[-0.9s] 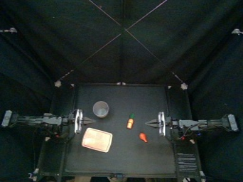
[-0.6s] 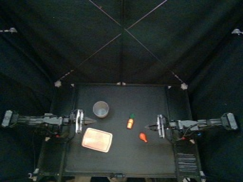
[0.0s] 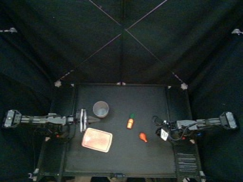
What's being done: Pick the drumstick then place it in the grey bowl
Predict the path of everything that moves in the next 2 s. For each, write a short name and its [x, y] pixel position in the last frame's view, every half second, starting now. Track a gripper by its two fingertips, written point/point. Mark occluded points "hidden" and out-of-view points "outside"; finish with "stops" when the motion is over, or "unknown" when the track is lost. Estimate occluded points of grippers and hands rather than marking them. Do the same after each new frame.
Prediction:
right gripper: [156, 133]/[156, 132] [151, 137]/[153, 130] [147, 141]/[151, 132] [144, 142]/[150, 134] [142, 142]/[149, 134]

